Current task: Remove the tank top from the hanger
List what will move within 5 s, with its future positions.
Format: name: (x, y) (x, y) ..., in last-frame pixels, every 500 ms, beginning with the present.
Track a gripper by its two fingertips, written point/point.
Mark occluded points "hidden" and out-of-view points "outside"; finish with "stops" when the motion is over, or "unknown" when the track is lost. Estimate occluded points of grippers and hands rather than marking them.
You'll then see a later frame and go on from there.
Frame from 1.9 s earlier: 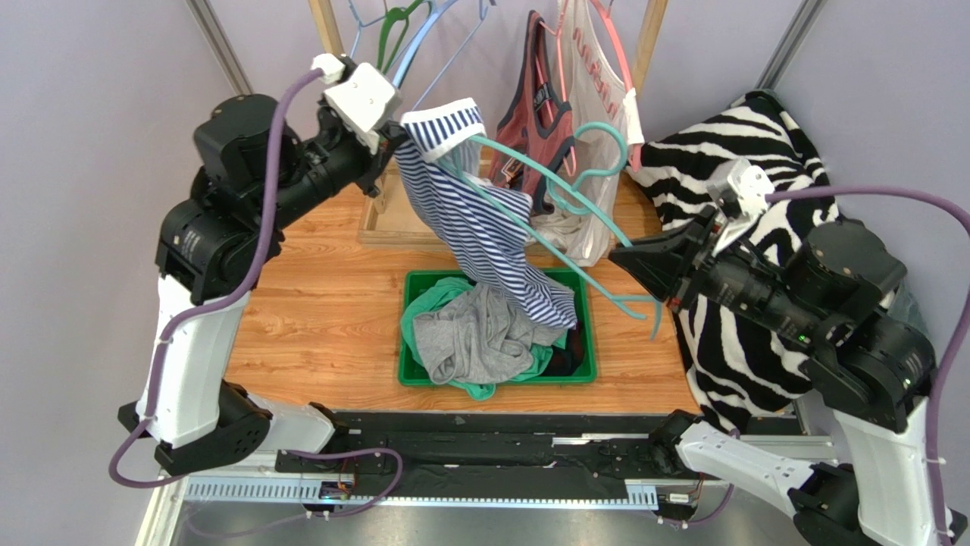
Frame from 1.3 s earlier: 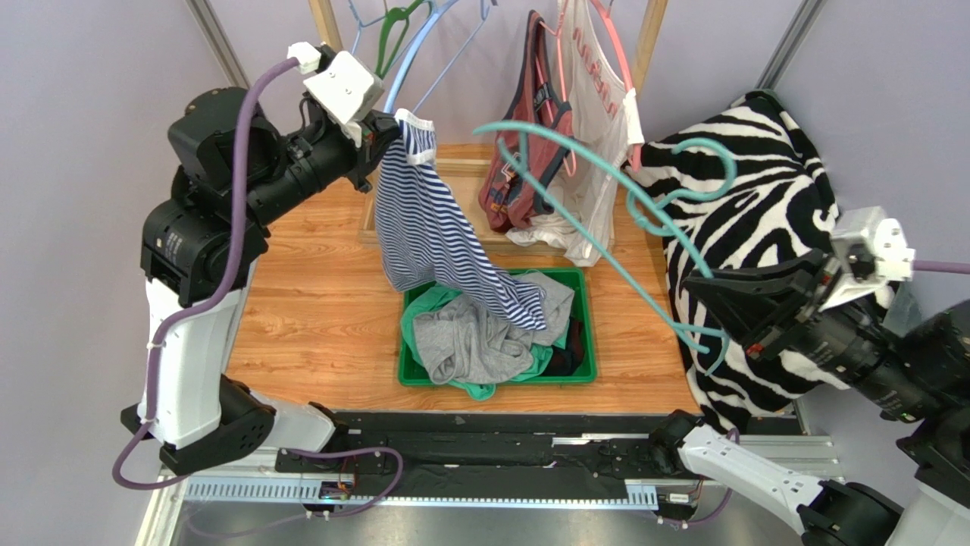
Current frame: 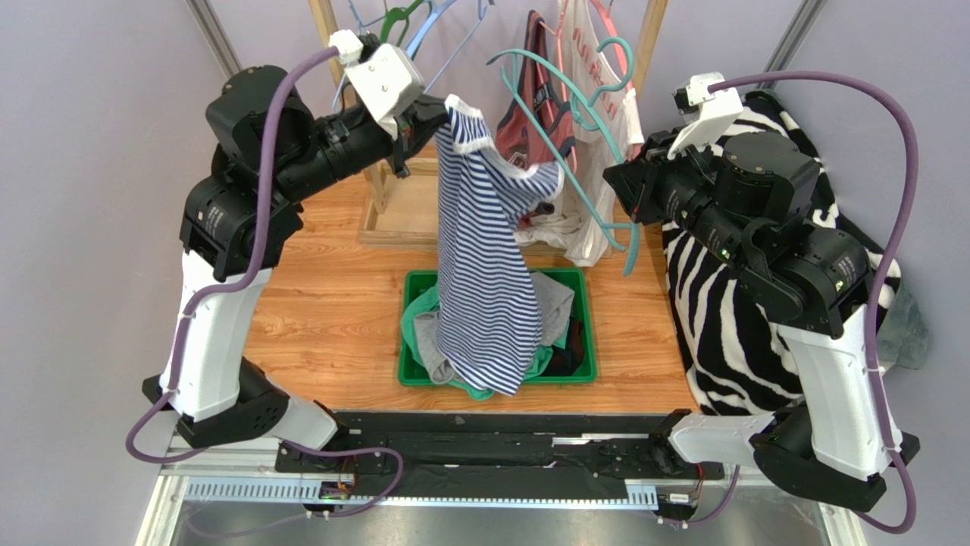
blue and white striped tank top: (488, 258) (483, 315) (481, 330) stops
teal plastic hanger: (576, 143) (557, 129) (543, 102) (532, 82) (520, 71) (514, 64) (513, 61) (507, 60) (491, 64) (487, 65) (473, 60)
robot's left gripper: (460, 108)/(460, 108) (479, 270)/(479, 270) (465, 307)/(469, 342) (473, 260)/(482, 308) (420, 207)/(438, 268) (406, 213)/(422, 274) (403, 214)/(419, 274) (404, 214)/(420, 274) (402, 213)/(419, 273) (408, 208)/(425, 268) (416, 207)/(433, 266)
robot's right gripper: (612, 170)/(614, 170) (585, 147)/(588, 146) (573, 128)/(576, 127) (544, 104)/(546, 104) (533, 80)/(536, 80) (526, 75)/(528, 74) (514, 64)/(517, 64) (520, 62)/(522, 62) (471, 80)/(491, 75) (496, 83)/(529, 74) (563, 80)/(592, 77)

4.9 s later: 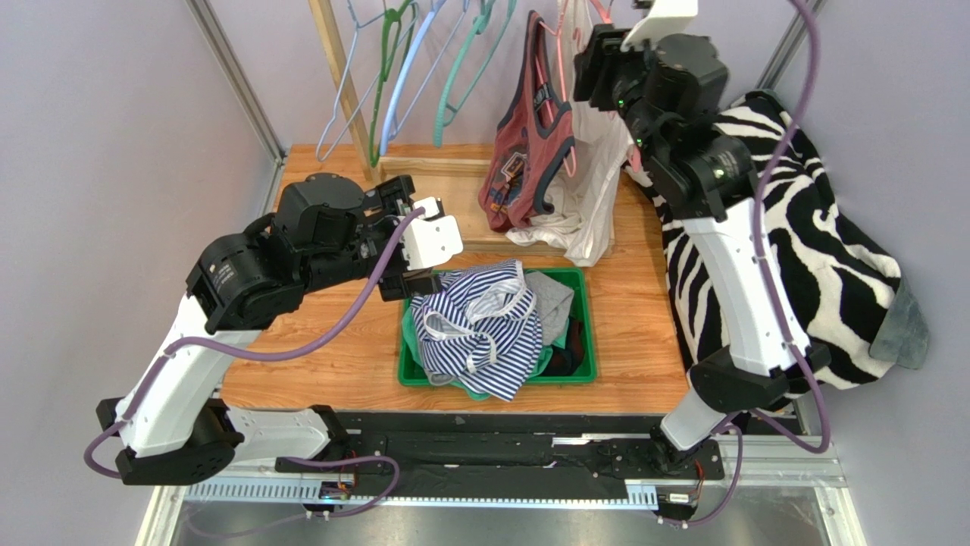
red printed tank top: (527, 136) (525, 136) (521, 135) (518, 129) (524, 124) (535, 133) (561, 143) (581, 116) (549, 142) (530, 213) (504, 285)
thin pink wire hanger: (558, 79) (557, 79) (553, 79) (550, 73) (559, 68) (579, 78) (615, 105) (673, 77) (642, 89) (612, 138) (505, 216)
robot's left gripper: (414, 207)/(431, 266) (418, 206)/(435, 265) (416, 206)/(434, 264) (411, 203)/(430, 261) (401, 196)/(424, 252) (397, 190)/(423, 246) (392, 184)/(420, 239) (390, 185)/(419, 239) (390, 185)/(420, 240) (368, 151)/(405, 214) (373, 177)/(401, 243)
robot's right gripper: (579, 58)/(612, 57) (550, 113)/(577, 110) (552, 122)/(554, 122) (552, 116)/(554, 116) (558, 105)/(560, 105) (582, 142)/(585, 142) (618, 151)/(620, 150) (666, 106)/(668, 105) (659, 128)/(661, 126) (605, 205)/(607, 203) (550, 277)/(551, 274)

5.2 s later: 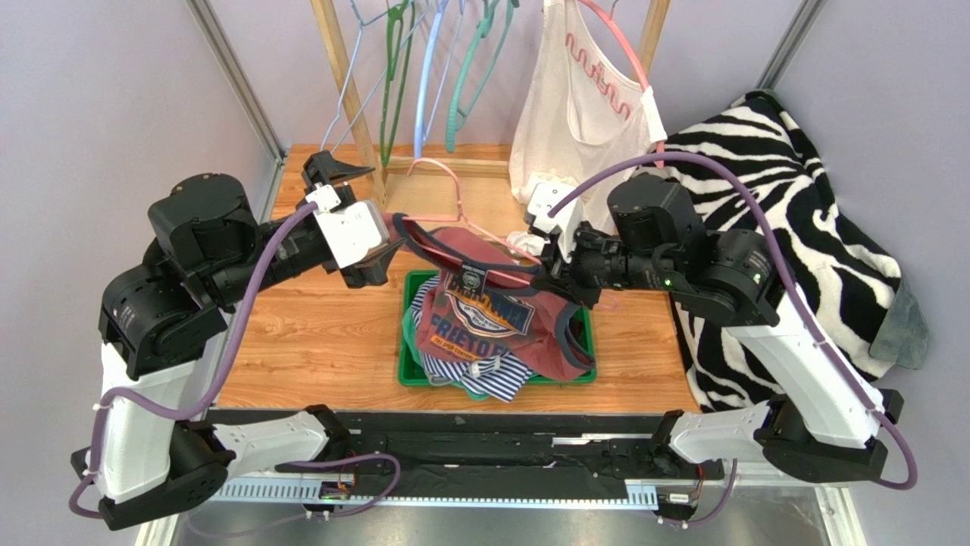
red printed tank top: (496, 306) (497, 311) (497, 316) (497, 317) (497, 316) (492, 305) (485, 288) (482, 281) stops
thin pink wire hanger: (473, 240) (479, 258) (483, 275) (482, 278) (477, 275) (461, 251) (452, 221) (451, 209) stops
robot's left gripper: (377, 173)/(406, 238) (379, 199)/(402, 269) (390, 212)/(408, 283) (431, 249)/(433, 313) (442, 271)/(442, 286) (439, 260)/(439, 260) (427, 220)/(427, 220) stops
robot's right gripper: (536, 280)/(537, 278) (579, 303)/(579, 300) (564, 310)/(565, 307) (555, 307)/(555, 304) (543, 306)/(543, 303) (542, 271)/(547, 256) (611, 212)/(647, 188) (539, 242)/(571, 221) (526, 220)/(550, 207) (547, 223)/(578, 210) (540, 215)/(540, 215)

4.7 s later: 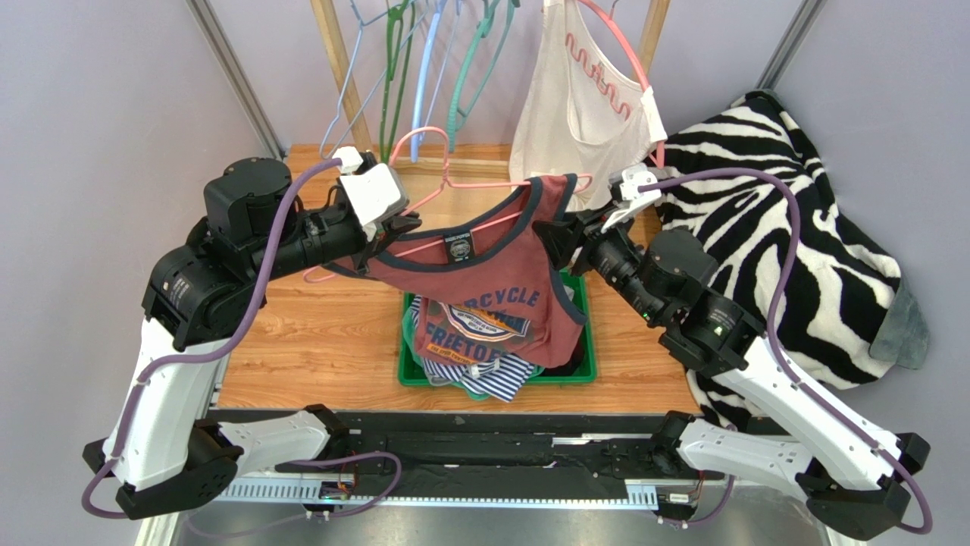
red printed tank top: (480, 281) (486, 273) (495, 268) (498, 273) (489, 296) (485, 307) (485, 308) (485, 308) (486, 308) (481, 294) (479, 281)
thin pink wire hanger: (446, 212) (442, 210) (439, 206) (438, 198) (463, 209) (479, 232) (479, 243) (475, 243) (481, 247) (498, 212) (512, 187)
robot's left gripper: (420, 220)/(420, 220) (418, 217)/(418, 217) (410, 216)/(410, 216) (410, 213)/(410, 213) (434, 211)/(434, 211) (450, 242)/(450, 242) (450, 250)/(450, 250) (448, 250)/(448, 250) (437, 214)/(447, 272) (345, 130)/(391, 193) (375, 184)/(409, 229)
robot's right gripper: (535, 223)/(554, 215) (546, 206)/(546, 206) (622, 150)/(622, 150) (623, 182)/(623, 182) (620, 226)/(653, 202) (574, 211)/(592, 171) (553, 257)/(555, 215) (527, 244)/(527, 229) (533, 252)/(533, 252) (540, 229)/(540, 229) (554, 207)/(554, 207)

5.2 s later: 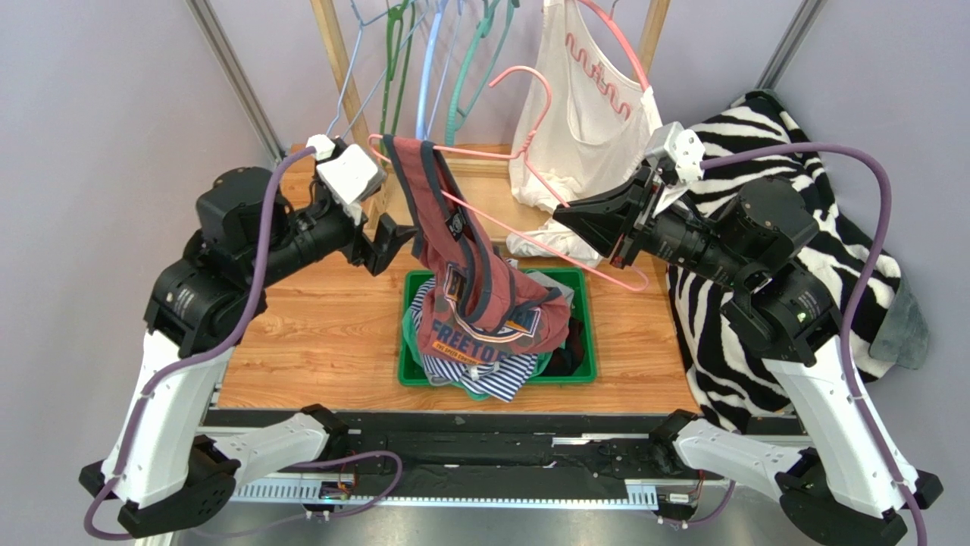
red printed tank top: (479, 278) (480, 273) (480, 273) (472, 262) (466, 252) (488, 259) (487, 306) (487, 311) (484, 317) (481, 313) (479, 310)
thin pink wire hanger: (515, 182) (535, 193) (536, 193) (562, 199) (622, 216) (619, 195) (604, 166) (599, 145) (588, 113) (574, 83) (569, 63)
robot's left gripper: (381, 188)/(417, 228) (410, 183)/(443, 207) (434, 203)/(434, 203) (402, 160)/(402, 160) (445, 127)/(445, 127) (494, 159)/(494, 159) (494, 284)/(494, 284) (490, 334)/(490, 334) (483, 346)/(483, 347) (478, 339)/(483, 364) (468, 297)/(478, 340)
robot's right gripper: (557, 210)/(557, 210) (574, 222)/(575, 222) (577, 223)/(577, 223) (588, 222)/(588, 222) (653, 257)/(653, 257) (628, 228)/(628, 228) (616, 184)/(616, 184) (609, 161)/(609, 161) (601, 131)/(601, 131) (585, 100)/(585, 100) (583, 71)/(583, 71)

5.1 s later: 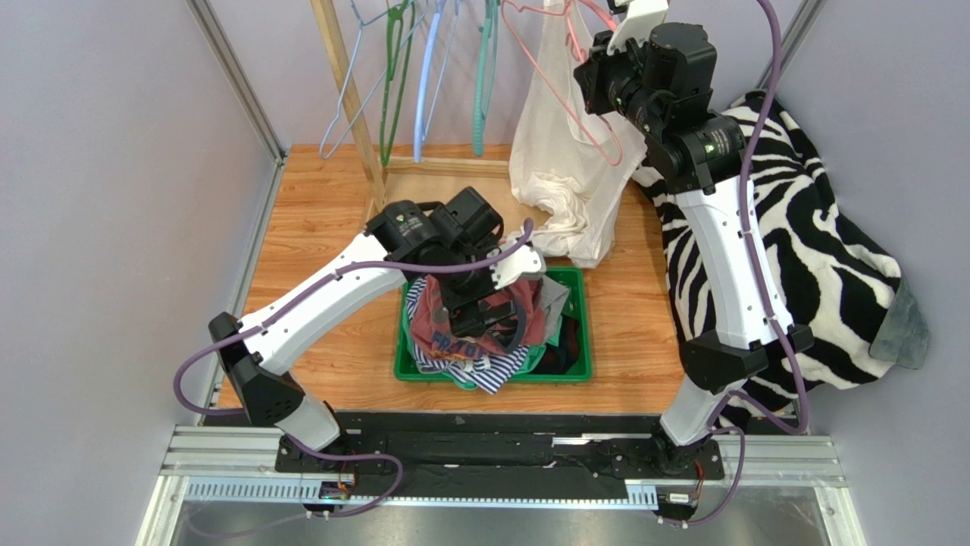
teal plastic hanger: (487, 67) (490, 65) (498, 64) (488, 65) (467, 62) (473, 63) (483, 65) (493, 64) stops
thin pink wire hanger: (568, 61) (550, 68) (543, 70) (525, 73) (500, 73) (503, 73) (512, 75) (519, 76) stops
thick pink plastic hanger: (615, 70) (615, 70) (615, 70) (615, 70) (615, 70) (615, 70) (615, 70) (598, 70) (589, 70) (593, 69) (600, 64)
robot's left gripper: (470, 292)/(480, 336) (463, 213)/(482, 268) (421, 199)/(448, 255) (396, 199)/(427, 255) (404, 196)/(434, 251) stops
robot's right gripper: (582, 70)/(583, 70) (561, 83)/(561, 83) (539, 89)/(539, 88) (521, 90)/(529, 88) (483, 94)/(505, 86) (643, 44)/(693, 40) (623, 102)/(664, 99) (613, 96)/(618, 95) (577, 98)/(585, 96) (591, 93)/(596, 93) (589, 89)/(594, 88)

